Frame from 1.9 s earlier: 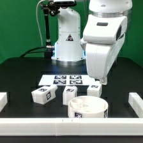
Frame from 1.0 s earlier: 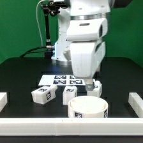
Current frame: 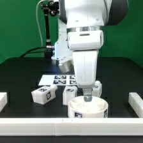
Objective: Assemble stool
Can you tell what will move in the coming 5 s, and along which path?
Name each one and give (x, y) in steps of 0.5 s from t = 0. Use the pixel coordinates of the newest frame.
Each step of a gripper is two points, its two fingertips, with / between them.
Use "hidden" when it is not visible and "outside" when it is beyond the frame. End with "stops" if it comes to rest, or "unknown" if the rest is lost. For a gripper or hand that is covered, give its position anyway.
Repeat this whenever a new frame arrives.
round white stool seat: (88, 108) (88, 108) (88, 108) (88, 108) (88, 109) (87, 108) (101, 112) (113, 112) (120, 112) stops
gripper: (88, 100)/(88, 92) (87, 103)/(87, 95) (88, 104)/(88, 96) (87, 107)/(87, 98) (87, 103)/(87, 102) (87, 103)/(87, 103) (96, 105)/(96, 104) (113, 106)/(113, 105) (118, 106)/(118, 105) (119, 107)/(118, 98) (106, 89)/(107, 80)

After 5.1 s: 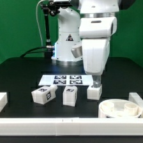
gripper: (99, 86)/(101, 78) (89, 84)/(93, 76) (76, 85)/(93, 79) (75, 84)/(98, 80) (79, 85)/(102, 85) (82, 85)/(104, 86) (80, 85)/(102, 85) (81, 85)/(103, 86) (82, 85)/(104, 86) (85, 88)/(106, 89) (85, 89)/(107, 90)

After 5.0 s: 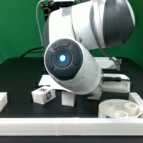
white stool leg: (95, 90) (96, 90) (96, 90) (100, 77) (102, 77) (104, 76) (106, 77) (112, 76) (116, 77) (119, 84) (122, 93)
gripper: (85, 89)/(107, 90) (90, 89)/(101, 89) (90, 88)/(101, 88) (94, 74)/(107, 73) (95, 81)/(108, 79) (97, 68)/(112, 65) (97, 71)/(112, 69) (99, 64)/(114, 62) (107, 72)/(122, 70) (110, 78)/(125, 76) (112, 85)/(127, 83)

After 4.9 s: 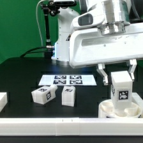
white stool leg: (122, 93) (123, 96) (121, 98) stops
gripper: (111, 84)/(126, 82) (112, 88)/(127, 86) (110, 90)/(125, 88) (110, 90)/(125, 88) (104, 91)/(132, 88) (103, 77)/(132, 73) (101, 72)/(131, 68) (97, 75)/(127, 70) (103, 77)/(132, 72) (103, 78)/(133, 74) (106, 91)/(137, 87)

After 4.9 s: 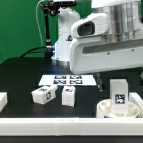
white stool leg: (119, 98) (121, 98) (122, 98) (124, 98) (128, 99) (132, 99) (135, 100) stops
gripper: (106, 89)/(138, 85) (109, 94)/(133, 91) (113, 93)/(129, 91) (115, 93)/(131, 93) (120, 91)/(131, 95) (125, 90)/(131, 96) (127, 85)/(138, 94) (131, 79)/outside (130, 84)/outside (132, 84)/outside (132, 88)/outside

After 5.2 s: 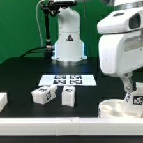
white stool leg: (135, 100) (135, 100) (135, 100) (134, 100) (134, 100) (134, 101) (134, 101) (133, 101) (130, 101) (131, 99) (132, 99)
gripper: (133, 90)/outside (135, 92)/(142, 83) (134, 97)/(133, 87) (132, 96)/(132, 89) (130, 95)/(133, 90) (126, 95)/(136, 91) (125, 94)/(140, 92) (124, 94)/(140, 93) (125, 92)/(140, 93) (132, 91)/(142, 94) (138, 90)/(142, 94)

